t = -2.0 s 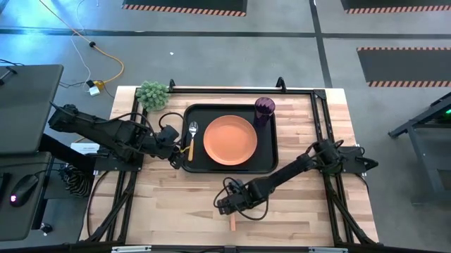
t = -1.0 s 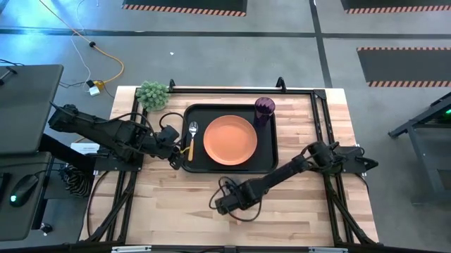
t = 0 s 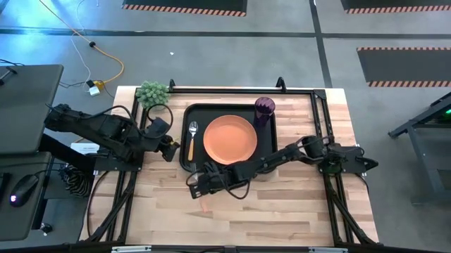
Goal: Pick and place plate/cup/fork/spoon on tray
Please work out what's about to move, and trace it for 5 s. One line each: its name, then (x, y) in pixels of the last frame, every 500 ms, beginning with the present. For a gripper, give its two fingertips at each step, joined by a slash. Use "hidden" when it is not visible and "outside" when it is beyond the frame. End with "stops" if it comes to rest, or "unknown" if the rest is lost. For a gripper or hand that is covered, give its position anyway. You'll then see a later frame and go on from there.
fork with pink handle: (199, 188) (203, 193) (206, 197) stops
robot's left gripper: (178, 144)/(180, 145) (178, 144)/(180, 145) (178, 144)/(180, 145) (178, 144)/(180, 145) (178, 144)/(180, 145) (178, 144)/(180, 145) (178, 145)/(180, 146) (177, 146)/(179, 148) (179, 154)/(183, 155) (191, 167)/(196, 167) (199, 185)/(204, 184)
robot's right gripper: (198, 188)/(199, 188) (206, 197)/(206, 196) (207, 197)/(207, 197) (206, 197)/(208, 197) (205, 197)/(206, 197) (204, 198)/(207, 197) (203, 198)/(207, 196) (212, 176)/(215, 173) (233, 149)/(237, 146) (251, 123)/(255, 119) (255, 114)/(259, 110)

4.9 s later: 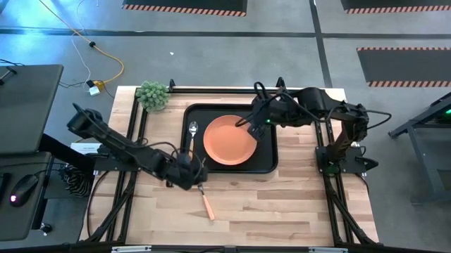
robot's left gripper: (198, 181)/(202, 181) (201, 196)/(206, 194) (203, 202)/(208, 201) (206, 205)/(209, 204) (206, 204)/(209, 204) (203, 204)/(208, 203) (202, 204)/(209, 202) (204, 207)/(210, 206) (203, 207)/(207, 206) (204, 208)/(206, 208) (204, 211)/(207, 211)

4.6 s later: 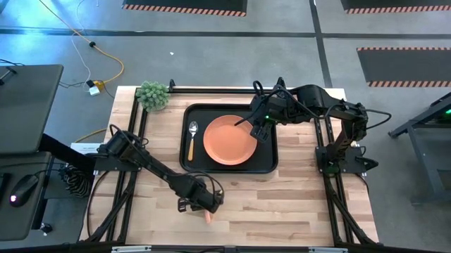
fork with pink handle: (205, 204) (205, 207) (203, 207) (194, 185) (194, 154) (194, 141) (196, 142) (197, 141) stops
robot's left gripper: (204, 209)/(206, 208) (205, 212)/(207, 212) (203, 217)/(205, 217) (191, 191)/(193, 191) (195, 156)/(197, 156) (194, 150)/(196, 150) (195, 148)/(198, 148) (198, 150)/(201, 150) stops

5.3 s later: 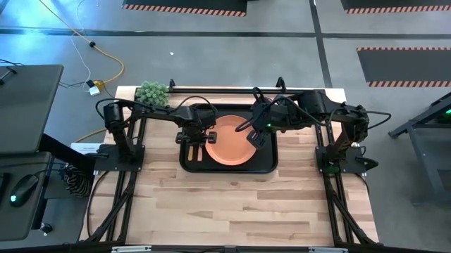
robot's left gripper: (199, 147)/(202, 147) (199, 147)/(203, 147) (198, 148)/(202, 148) (198, 149)/(202, 149) (196, 145)/(201, 145) (197, 146)/(201, 146) (195, 133)/(199, 135) (182, 133)/(182, 137) (170, 147)/(168, 152) (166, 152)/(164, 156) (176, 156)/(174, 159)
robot's right gripper: (253, 125)/(256, 120) (253, 125)/(256, 121) (253, 125)/(256, 121) (253, 124)/(256, 120) (253, 124)/(256, 120) (252, 124)/(255, 120) (247, 120)/(250, 115) (237, 112)/(241, 108) (231, 110)/(235, 106) (228, 113)/(231, 109) (262, 99)/(265, 94)

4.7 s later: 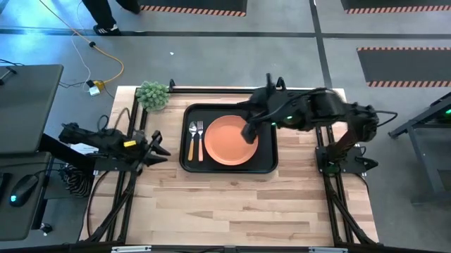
robot's left gripper: (170, 155)/(167, 160) (176, 153)/(176, 155) (177, 153)/(176, 155) (177, 151)/(176, 153) (175, 135)/(176, 138) stops
robot's right gripper: (234, 110)/(236, 105) (279, 98)/(282, 93) (288, 118)/(290, 114) (292, 126)/(293, 123) (291, 127)/(292, 124) (288, 129)/(290, 127) stops

